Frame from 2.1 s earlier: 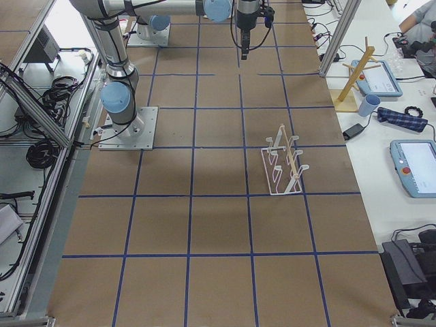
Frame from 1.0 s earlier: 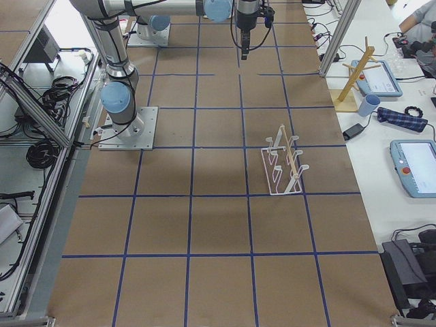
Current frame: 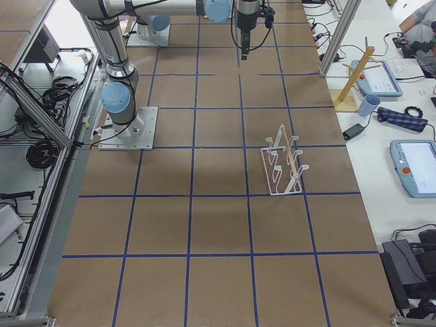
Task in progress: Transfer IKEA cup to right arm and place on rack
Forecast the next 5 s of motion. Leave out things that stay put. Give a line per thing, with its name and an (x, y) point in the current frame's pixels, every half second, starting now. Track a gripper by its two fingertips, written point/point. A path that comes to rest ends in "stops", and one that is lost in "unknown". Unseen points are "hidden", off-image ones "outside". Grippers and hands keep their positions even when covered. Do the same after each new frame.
black two-finger gripper: (244, 47)/(244, 59) (247, 44)/(246, 56) (251, 41)/(249, 52) (255, 38)/(251, 49) outside outside outside outside outside outside outside

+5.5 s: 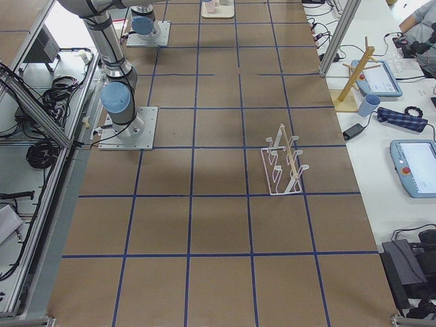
light blue cup: hidden hidden hidden hidden (253, 90) (264, 119) (268, 130) (271, 135) (272, 137) (269, 142) (267, 145)
black two-finger gripper: outside outside outside outside (245, 84)/(263, 88) (255, 112)/(274, 116) (260, 124)/(278, 127) (263, 129)/(280, 133) (265, 131)/(283, 135) (267, 122)/(289, 127) (264, 98)/(286, 105)

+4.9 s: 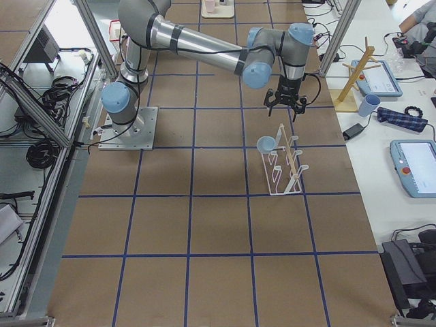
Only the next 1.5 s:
black two-finger gripper: (269, 116)/(294, 121) (251, 56)/(268, 65) (248, 49)/(258, 60) (246, 49)/(251, 61)

